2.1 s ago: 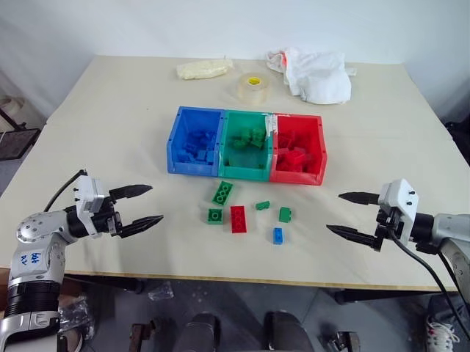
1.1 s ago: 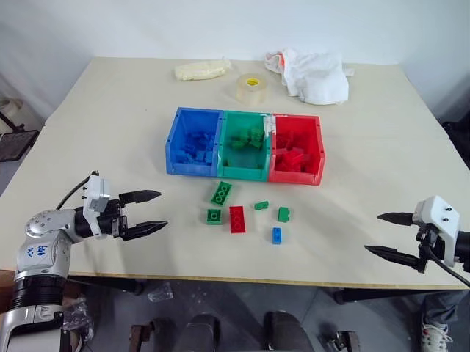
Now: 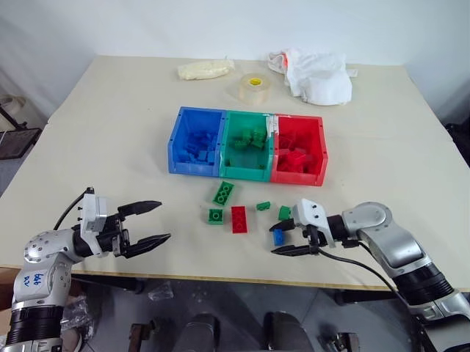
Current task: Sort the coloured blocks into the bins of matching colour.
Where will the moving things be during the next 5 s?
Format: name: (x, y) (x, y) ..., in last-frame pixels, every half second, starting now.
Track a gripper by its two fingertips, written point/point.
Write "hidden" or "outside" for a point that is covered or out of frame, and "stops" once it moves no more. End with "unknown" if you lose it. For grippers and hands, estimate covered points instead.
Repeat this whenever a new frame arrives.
small blue block: (278, 236) (250, 190) (189, 137) (173, 151) (183, 149) (187, 148) (187, 148) (184, 149) stops
green studded block: (285, 213) (280, 212) (274, 212) (270, 212) (278, 212) (281, 213) (281, 211) (264, 162) (248, 147) (239, 149) (236, 150)
small thin green block: (263, 206) (258, 206) (253, 205) (248, 205) (256, 205) stops
long red block: (239, 219) (235, 219) (229, 220) (225, 221) (232, 219) stops
square green block: (216, 216) (211, 217) (205, 218) (201, 220) (209, 217) stops
long green block: (223, 193) (218, 194) (211, 195) (207, 196) (216, 194) (220, 193) (220, 193) (217, 194) stops
left gripper: (162, 203)/(171, 235) (164, 200)/(173, 232) (168, 197)/(177, 229) (168, 195)/(178, 227) (168, 197)/(177, 228) (171, 194)/(179, 225) (177, 197)/(184, 230) (175, 201)/(183, 233) (174, 200)/(182, 232) stops
right gripper: (269, 230)/(270, 252) (243, 183)/(241, 200) (194, 121)/(184, 139) (207, 121)/(192, 151) (292, 185)/(289, 218) (314, 193)/(305, 221) (285, 199)/(279, 219) (266, 156)/(261, 171) (286, 164)/(278, 184) (317, 195)/(311, 221) (319, 199)/(314, 225)

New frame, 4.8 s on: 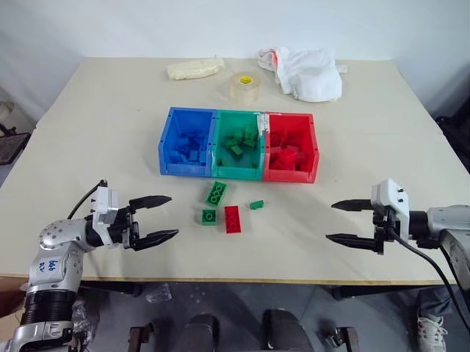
small thin green block: (257, 205) (255, 206) (254, 208) (256, 210) (255, 209) (254, 210) (248, 179) (231, 160) (230, 156) stops
right gripper: (331, 206)/(325, 236) (301, 188)/(297, 209) (270, 170)/(268, 181) (245, 153)/(245, 156) (256, 183)/(254, 211) (253, 198)/(251, 216) (247, 173)/(246, 183) (240, 130)/(230, 155) (292, 178)/(287, 209) (299, 204)/(299, 238) (235, 205)/(237, 238)

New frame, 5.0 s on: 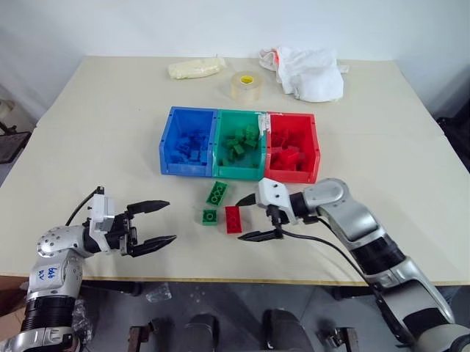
small blue block: (184, 149) (183, 149) (184, 149) (183, 149) (185, 148) (188, 148) (190, 147) (196, 147) (197, 147) hidden hidden
green studded block: (239, 150) (237, 150) (238, 150) (237, 150) (239, 150) (241, 150) (244, 150) (249, 150) stops
small thin green block: (232, 155) (231, 155) (231, 155) (231, 155) (232, 155) (235, 154) (237, 154) (242, 155) (244, 155) (243, 156) (238, 153)
long red block: (233, 219) (225, 210) (203, 187) (197, 188) (197, 188) (199, 188) (201, 188) stops
square green block: (209, 217) (209, 217) (207, 217) (206, 217) (208, 217) (210, 217) (212, 216) (215, 216) (221, 210) (239, 158) (252, 147)
long green block: (217, 194) (216, 194) (219, 189) (219, 190) (221, 191) (223, 191) (225, 191) stops
left gripper: (170, 203)/(177, 236) (169, 208)/(178, 241) (171, 202)/(181, 235) (175, 200)/(183, 232) (173, 204)/(182, 237) (169, 210)/(179, 244) (166, 216)/(177, 252) (205, 200)/(215, 231) (220, 200)/(228, 219) (237, 149)/(248, 164) (245, 123)/(259, 147)
right gripper: (235, 205)/(237, 238) (221, 205)/(225, 236) (221, 205)/(222, 208) (247, 195)/(246, 209) (265, 196)/(264, 218) (281, 200)/(282, 229) (297, 204)/(300, 239) (307, 199)/(305, 235) (315, 196)/(308, 231) (319, 193)/(308, 228) (320, 189)/(308, 224)

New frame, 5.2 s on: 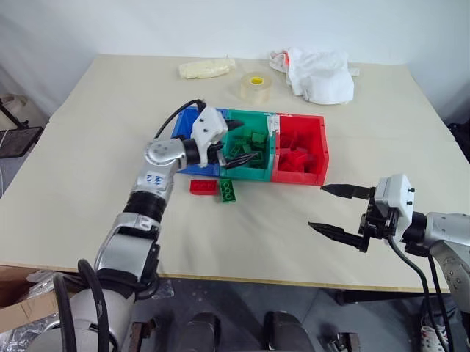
long red block: (203, 187) (203, 187) (206, 187) (207, 187) (214, 191) (241, 175) (281, 148) (304, 137) stops
long green block: (227, 191) (226, 191) (229, 191) (229, 190) (233, 189) stops
left gripper: (245, 123)/(259, 153) (180, 177)/(191, 209) (166, 192)/(176, 222) (197, 181)/(208, 207) (211, 181)/(221, 206) (238, 164)/(251, 190) (277, 136)/(294, 162) (286, 121)/(304, 151) (257, 131)/(269, 162) (182, 194)/(192, 226) (189, 202)/(200, 231)
right gripper: (320, 188)/(308, 223) (310, 186)/(304, 221) (307, 185)/(302, 220) (307, 191)/(301, 226) (308, 191)/(302, 227) (317, 191)/(308, 225) (332, 190)/(317, 223) (336, 188)/(320, 221) (336, 181)/(319, 213) (324, 185)/(314, 219) (324, 191)/(316, 225)

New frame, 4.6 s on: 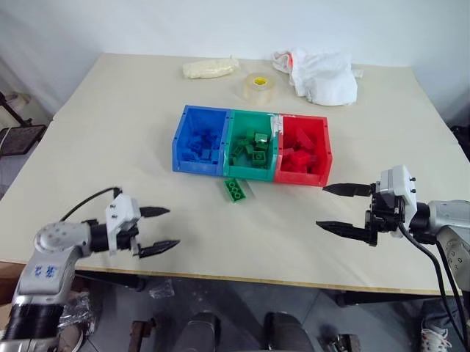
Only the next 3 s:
long green block: (235, 190) (237, 189) (239, 189) (242, 188) (243, 172) (245, 156) (247, 144)
left gripper: (170, 210)/(181, 241) (194, 200)/(205, 229) (217, 190)/(228, 217) (239, 181)/(251, 208) (242, 159)/(256, 185) (244, 136)/(261, 162) (248, 118)/(264, 145)
right gripper: (322, 188)/(315, 222) (325, 191)/(317, 225) (328, 194)/(318, 228) (333, 194)/(320, 229) (339, 189)/(325, 223) (345, 184)/(329, 217) (348, 180)/(331, 213)

